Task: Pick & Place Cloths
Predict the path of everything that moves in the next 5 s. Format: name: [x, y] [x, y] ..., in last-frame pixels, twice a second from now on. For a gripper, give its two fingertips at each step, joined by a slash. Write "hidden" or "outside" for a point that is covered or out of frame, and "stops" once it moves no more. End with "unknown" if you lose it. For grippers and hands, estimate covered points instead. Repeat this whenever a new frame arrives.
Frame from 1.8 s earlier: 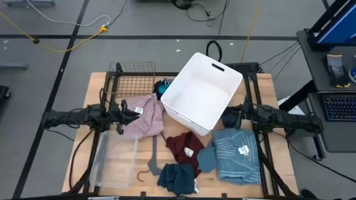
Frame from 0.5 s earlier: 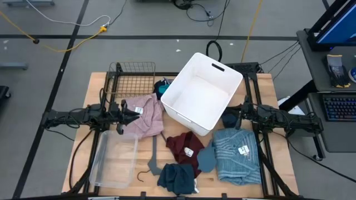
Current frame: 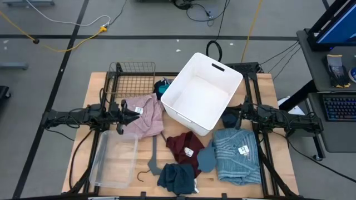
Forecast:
robot's left gripper: [140, 115]/[139, 117] [140, 115]/[139, 117] [140, 115]/[139, 117] [139, 111]/[140, 113] [137, 106]/[137, 109] stops
robot's right gripper: [226, 109]/[226, 108] [226, 109]/[226, 108] [226, 106]/[226, 105] [234, 110]/[233, 109] [251, 105]/[251, 104] [259, 105]/[259, 105] [238, 108]/[238, 108] [242, 115]/[242, 115] [238, 117]/[240, 114] [232, 122]/[236, 117] [229, 119]/[234, 114]

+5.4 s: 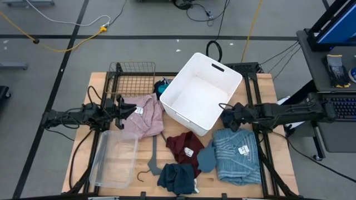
navy blue sock: [229, 118] [229, 118] [229, 118] [229, 118] [227, 120] [217, 125] [206, 134] [191, 147] [179, 145] [170, 138] [168, 135]
robot's left gripper: [137, 106]/[137, 108] [137, 106]/[137, 108] [137, 106]/[137, 108] [136, 105]/[136, 108] [130, 101]/[130, 103] [130, 102]/[129, 104] [126, 99]/[125, 102] [124, 100]/[123, 102] [136, 104]/[135, 107] [151, 116]/[150, 119] [163, 125]/[160, 131]
robot's right gripper: [229, 121]/[233, 117] [232, 122]/[235, 119] [233, 122]/[234, 122] [233, 121]/[233, 121] [237, 122]/[237, 122] [233, 124]/[233, 124] [216, 132]/[216, 132] [202, 142]/[202, 142] [188, 141]/[188, 141] [177, 136]/[177, 135] [176, 133]/[176, 133]

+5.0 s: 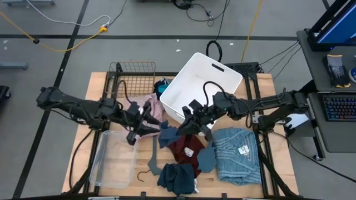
navy blue sock: [168, 135] [168, 133] [168, 130] [160, 132] [150, 135] [136, 138] [124, 141] [119, 149] [118, 154] [118, 155] [117, 161]
robot's left gripper: [163, 125]/[160, 131] [169, 128]/[163, 140] [172, 126]/[167, 137] [171, 132]/[171, 132] [161, 136]/[160, 136] [140, 139]/[140, 139] [133, 140]/[133, 140] [131, 142]/[131, 143] [123, 155]/[123, 155] [123, 156]/[123, 156] [121, 158]/[122, 158]
robot's right gripper: [176, 133]/[176, 133] [174, 129]/[174, 129] [169, 126]/[169, 126] [168, 124]/[168, 124] [176, 138]/[173, 135] [179, 142]/[176, 139] [188, 123]/[188, 121] [200, 122]/[200, 120] stops

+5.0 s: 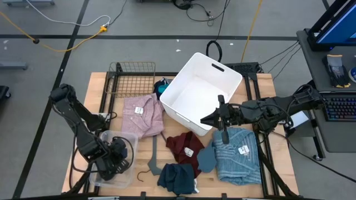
robot's left gripper: [121, 158]/[122, 158] [121, 157]/[122, 157] [121, 157]/[124, 160] [119, 156]/[123, 160] [132, 139]/[133, 140] [141, 116]/[141, 117] [150, 107]/[151, 107] [153, 92]/[153, 93] [153, 83]/[153, 88] [156, 81]/[155, 88] [160, 86]/[158, 94]
robot's right gripper: [200, 122]/[200, 121] [200, 122]/[200, 121] [200, 122]/[200, 121] [200, 122]/[200, 121] [200, 119]/[200, 118] [201, 117]/[201, 116] [211, 114]/[211, 113] [224, 115]/[224, 114] [234, 109]/[234, 109] [235, 105]/[235, 104] [235, 104]/[235, 103]

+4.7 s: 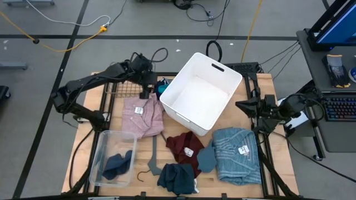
teal sock: [164, 89] [164, 89] [164, 89] [163, 89] [162, 84] [156, 67] [138, 64] [122, 94] [110, 114] [115, 131] [124, 148]
robot's left gripper: [157, 82]/[156, 90] [160, 87]/[158, 94] [161, 85]/[160, 92] [161, 85]/[160, 90] [158, 85]/[158, 85] [151, 58]/[151, 59] [129, 53]/[130, 53] [124, 85]/[123, 85] [108, 105]/[108, 105] [126, 119]/[126, 119] [118, 144]/[118, 144]

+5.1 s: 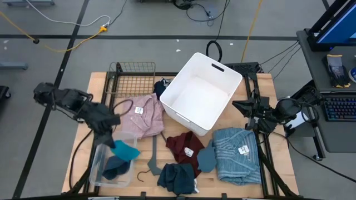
teal sock: [125, 151] [110, 151] [118, 149] [123, 151] stops
robot's left gripper: [114, 148]/[114, 148] [104, 151]/[104, 152] [110, 150]/[110, 150] [114, 151]/[114, 151] [117, 148]/[119, 152] [113, 148]/[117, 155] [117, 142]/[119, 146] [132, 126]/[132, 126] [135, 124]/[135, 124] [134, 127]/[134, 127] [126, 125]/[126, 125]
robot's right gripper: [232, 103]/[232, 102] [232, 103]/[232, 102] [232, 103]/[232, 102] [232, 103]/[232, 102] [232, 103]/[232, 102] [231, 108]/[231, 107] [224, 118]/[224, 118] [220, 135]/[220, 135] [210, 154]/[210, 154] [209, 164]/[209, 164] [210, 165]/[210, 164]

